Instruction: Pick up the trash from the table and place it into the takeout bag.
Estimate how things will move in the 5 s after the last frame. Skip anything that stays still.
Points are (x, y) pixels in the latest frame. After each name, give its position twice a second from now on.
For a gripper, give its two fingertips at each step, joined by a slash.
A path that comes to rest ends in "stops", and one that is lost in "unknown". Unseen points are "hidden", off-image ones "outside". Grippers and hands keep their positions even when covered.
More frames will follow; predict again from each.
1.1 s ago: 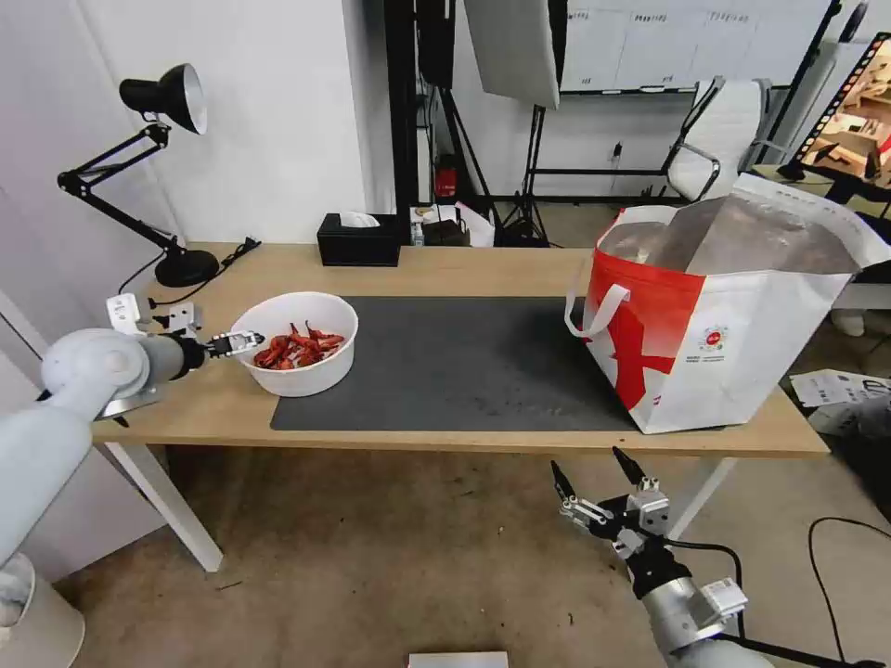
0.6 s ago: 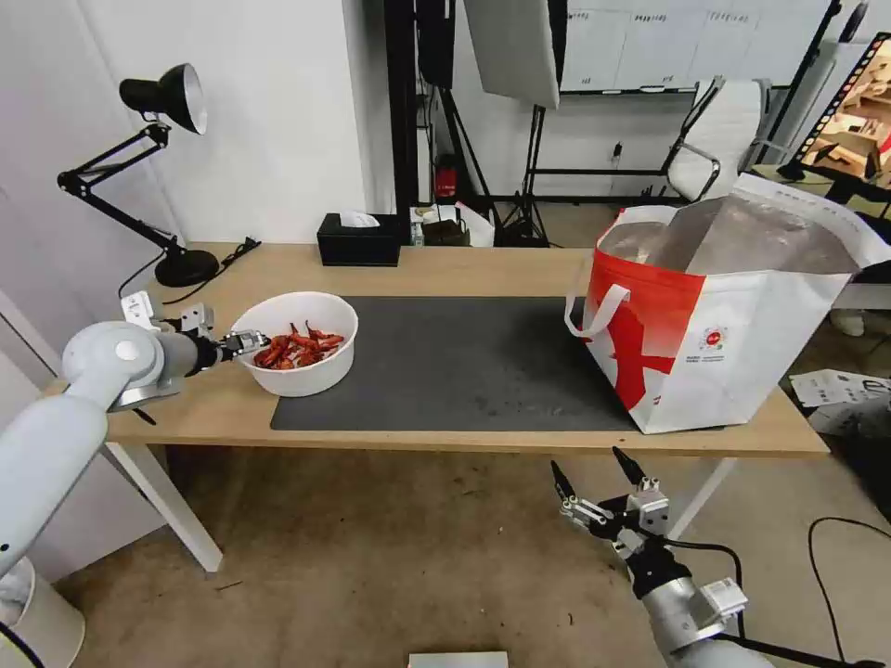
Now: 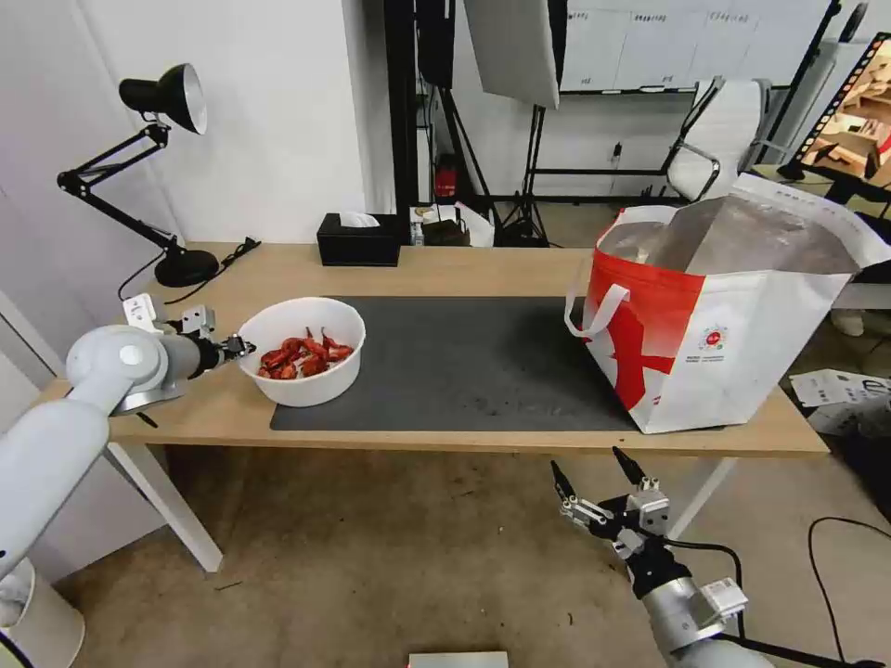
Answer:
white bowl of crayfish shells: (301, 352) (342, 268) (471, 159) (559, 161) (647, 163) (687, 186) (696, 221) (704, 257) hidden hidden hidden
robot's left gripper: (251, 345)/(252, 344) (271, 250)/(271, 250) (418, 117)/(418, 117) (549, 105)/(549, 105) (599, 117)/(600, 117) (629, 135)/(629, 135) (647, 172)/(648, 172) (643, 217)/(643, 218) (646, 227)/(663, 233) (625, 216)/(675, 233) (416, 217)/(479, 241)

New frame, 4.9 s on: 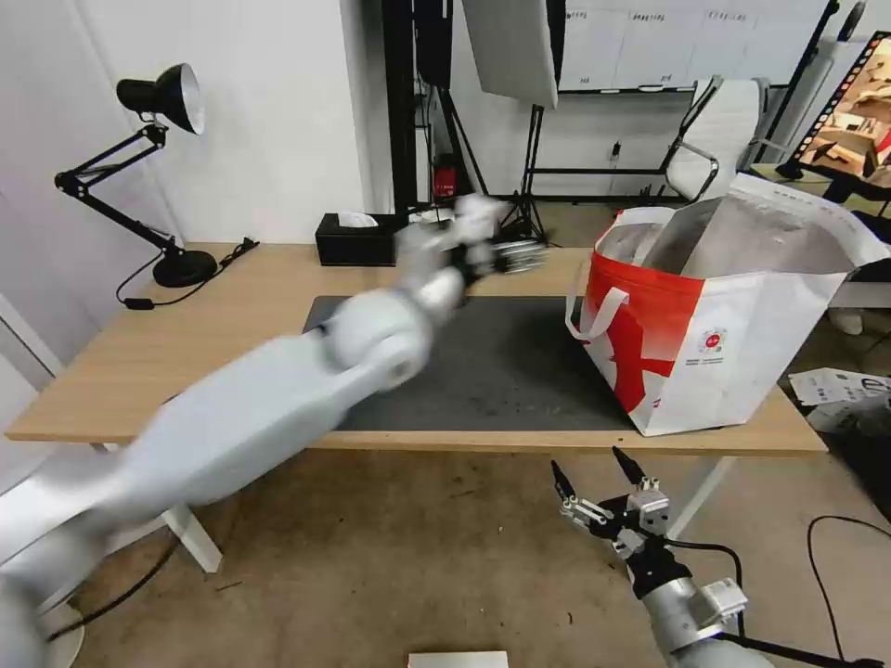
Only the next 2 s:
robot's left gripper: (456, 213)/(519, 237) (281, 302)/(353, 318) (225, 377)/(303, 382) (246, 461)/(317, 460) (250, 458)/(320, 457)

